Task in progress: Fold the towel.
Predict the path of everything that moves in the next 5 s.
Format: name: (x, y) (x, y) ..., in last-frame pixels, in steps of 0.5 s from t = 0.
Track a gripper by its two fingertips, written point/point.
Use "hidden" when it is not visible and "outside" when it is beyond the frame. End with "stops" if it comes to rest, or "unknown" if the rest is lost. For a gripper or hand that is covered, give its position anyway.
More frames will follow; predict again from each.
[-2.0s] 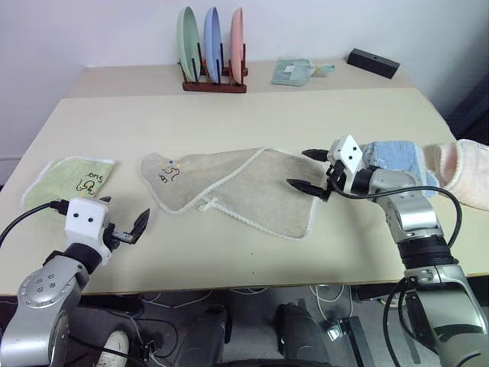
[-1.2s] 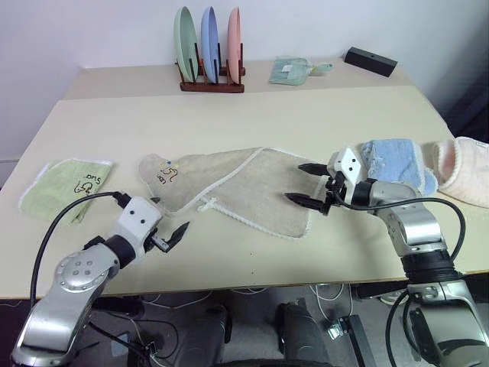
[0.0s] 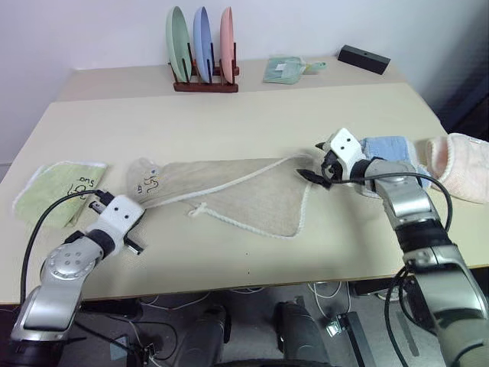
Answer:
beige towel with white trim: (229, 190) (228, 191) (233, 162) (210, 128) (215, 160) (220, 191) (219, 190) (219, 190) (224, 188) (220, 190) (241, 186)
left gripper: (138, 206)/(143, 209) (134, 209)/(139, 213) (125, 160)/(130, 162) (106, 151)/(110, 154) (114, 174)/(118, 176) (121, 196)/(125, 198) (111, 191)/(134, 203) (91, 173)/(125, 179) (104, 176)/(136, 190) (223, 194)/(244, 217) (222, 198)/(244, 221)
right gripper: (316, 145)/(296, 170) (300, 154)/(290, 166) (309, 111)/(307, 114) (314, 119)/(312, 123) (310, 140)/(308, 145) (306, 161)/(303, 167) (303, 154)/(296, 173) (332, 133)/(317, 157) (326, 195)/(306, 203) (300, 179)/(296, 182) (338, 176)/(335, 180)

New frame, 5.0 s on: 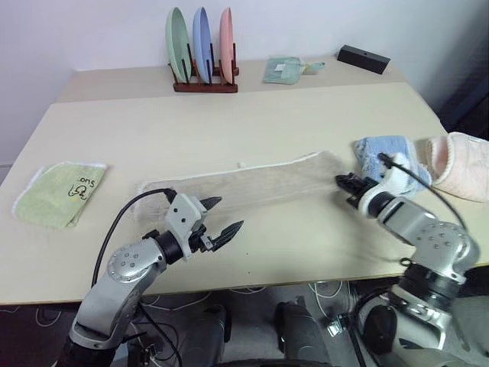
beige towel with white trim: (241, 186) (246, 188) (245, 191) (244, 191) (244, 191) (244, 191) (247, 190) (190, 187) (218, 186) (221, 191) (223, 191)
left gripper: (222, 198)/(244, 221) (221, 197)/(242, 218) (218, 199)/(240, 219) (204, 208)/(227, 221) (184, 222)/(209, 222) (190, 212)/(198, 209) (177, 206)/(182, 206) (115, 168)/(120, 167) (243, 187)/(246, 188) (230, 195)/(244, 203) (198, 179)/(202, 180)
right gripper: (338, 176)/(335, 180) (291, 184)/(288, 187) (277, 188)/(267, 204) (277, 173)/(264, 203) (272, 160)/(259, 193) (261, 158)/(252, 196) (255, 183)/(249, 222) (261, 186)/(254, 225) (262, 183)/(254, 221) (267, 182)/(258, 218) (237, 166)/(235, 170)

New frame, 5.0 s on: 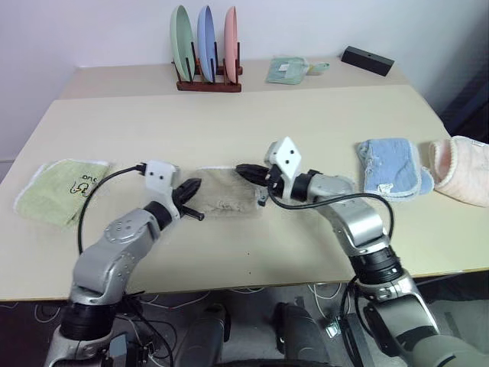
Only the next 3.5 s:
beige towel with white trim: (223, 191) (220, 195) (219, 194) (216, 193) (335, 115) (375, 146) (386, 156) (384, 157)
left gripper: (198, 179)/(202, 180) (200, 193)/(204, 194) (177, 201)/(181, 203) (188, 204)/(191, 206) (213, 200)/(217, 203) (229, 199)/(232, 201) (226, 195)/(229, 197) (212, 188)/(215, 190)
right gripper: (237, 166)/(235, 170) (241, 184)/(234, 193) (269, 185)/(248, 195) (235, 195)/(233, 198) (345, 115)/(342, 119) (389, 157)/(384, 162) (415, 139)/(396, 144) (422, 106)/(386, 112)

